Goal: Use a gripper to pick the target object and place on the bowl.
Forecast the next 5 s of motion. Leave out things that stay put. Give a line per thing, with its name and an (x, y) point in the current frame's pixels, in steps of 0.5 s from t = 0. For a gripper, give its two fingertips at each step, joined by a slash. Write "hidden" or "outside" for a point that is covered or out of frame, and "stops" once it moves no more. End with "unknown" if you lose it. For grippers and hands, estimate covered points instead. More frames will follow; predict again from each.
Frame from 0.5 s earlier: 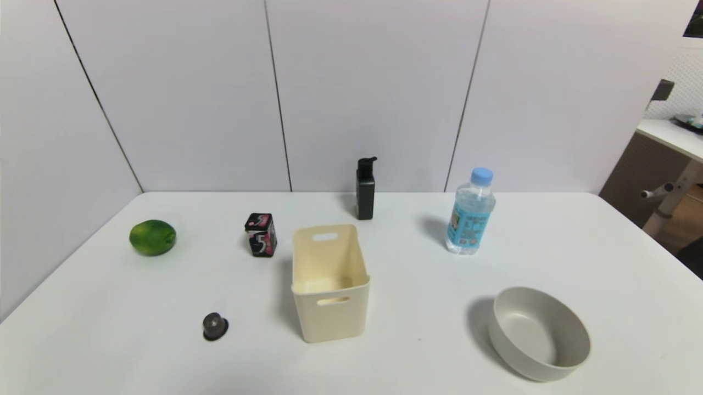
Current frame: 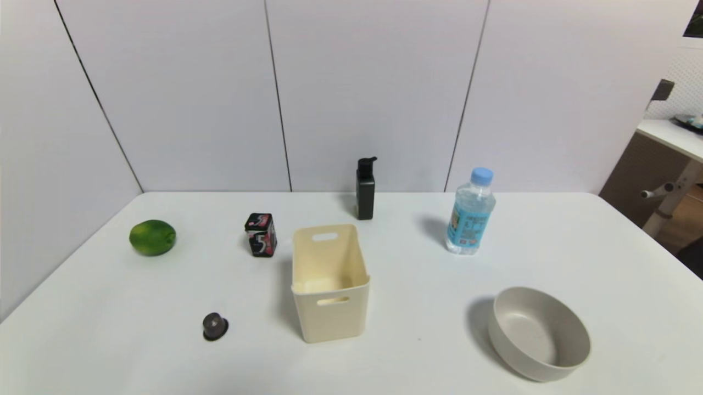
robot's right gripper: outside outside outside outside (378, 72)/(423, 63) (347, 141)/(397, 138) (354, 175)/(402, 176) (344, 188)/(389, 189) (340, 192)/(382, 192) (341, 193)/(382, 192) (352, 191)/(376, 190)

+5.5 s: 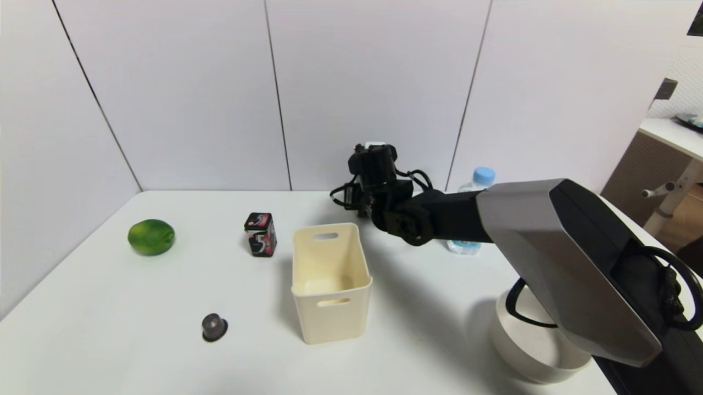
black pump bottle with green label: (366, 189) (372, 145) (429, 98) (521, 165) (580, 255) (575, 293) (559, 293) (552, 305) (555, 314) stops
robot's right gripper: (355, 189)/(369, 188) (362, 148)/(377, 148) (411, 92)/(429, 93) (508, 169)/(526, 166) (563, 263)/(582, 258) (557, 299)/(575, 293) (540, 296)/(557, 291) (537, 305)/(554, 299) (530, 300)/(568, 289) (581, 227)/(627, 214) (692, 337)/outside

